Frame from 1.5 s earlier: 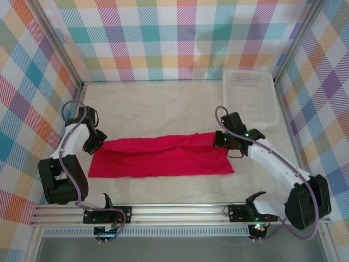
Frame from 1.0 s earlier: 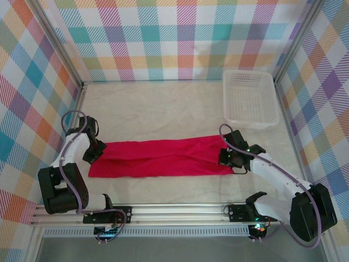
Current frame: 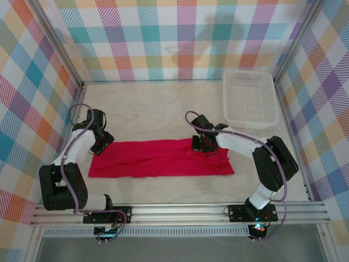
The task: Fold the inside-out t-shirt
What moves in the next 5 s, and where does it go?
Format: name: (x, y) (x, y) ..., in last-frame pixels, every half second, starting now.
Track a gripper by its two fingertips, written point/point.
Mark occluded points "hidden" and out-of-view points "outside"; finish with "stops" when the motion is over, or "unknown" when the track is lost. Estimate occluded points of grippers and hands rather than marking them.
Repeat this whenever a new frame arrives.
red t-shirt: (162, 157) (162, 157) (162, 157) (162, 157) (162, 157) (163, 157) (163, 157) (174, 157) (161, 158) (141, 161) (138, 160)
robot's left gripper: (101, 150)/(108, 143) (103, 149)/(110, 142) (105, 149)/(112, 142) (107, 149)/(115, 142) (106, 144)/(114, 137) (102, 147)/(109, 139) (106, 157)/(112, 149) (107, 141)/(115, 133) (99, 143)/(106, 133) (94, 145)/(100, 134) (90, 147)/(94, 136)
robot's right gripper: (196, 148)/(198, 148) (194, 164)/(196, 164) (198, 146)/(208, 148) (197, 159)/(207, 159) (205, 160)/(221, 164) (211, 154)/(227, 157) (216, 153)/(217, 154) (230, 145)/(232, 145) (172, 138)/(174, 137) (132, 141)/(134, 141) (133, 142)/(135, 142)

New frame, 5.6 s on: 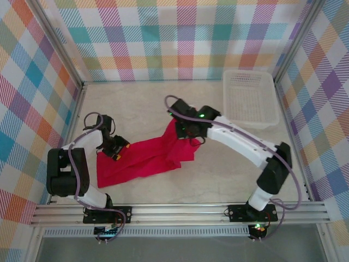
red t-shirt: (148, 155) (177, 148) (165, 156) (161, 156) (159, 157) (161, 159) (164, 161) (161, 159) (161, 159) (162, 159) (164, 157)
robot's left gripper: (120, 156)/(127, 147) (126, 132)/(133, 124) (105, 136)/(111, 126) (106, 145)/(112, 135) (125, 155)/(133, 147) (140, 124)/(148, 118) (162, 157)/(171, 153) (145, 148)/(153, 142) (128, 134)/(138, 127) (132, 154)/(140, 146) (141, 145)/(146, 138)
robot's right gripper: (184, 131)/(186, 131) (213, 119)/(215, 119) (163, 132)/(165, 132) (144, 146)/(157, 142) (178, 153)/(181, 153) (174, 165)/(178, 165) (190, 162)/(192, 162) (191, 171)/(192, 172) (175, 150)/(189, 152) (159, 133)/(172, 132) (163, 132)/(170, 132)

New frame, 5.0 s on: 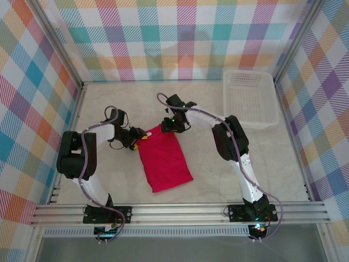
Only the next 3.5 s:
red t-shirt: (164, 157) (165, 120) (165, 83) (167, 130) (167, 136) (166, 130) stops
robot's left gripper: (141, 145)/(146, 138) (144, 137)/(144, 136) (142, 81)/(143, 81) (152, 150)/(152, 149) (150, 126)/(151, 126) (149, 128)/(151, 126) (118, 117)/(137, 111) (112, 137)/(131, 137)
robot's right gripper: (163, 132)/(170, 132) (167, 131)/(167, 131) (168, 72)/(169, 72) (183, 153)/(183, 153) (179, 124)/(180, 124) (178, 121)/(180, 122) (200, 113)/(221, 113) (236, 137)/(256, 138)

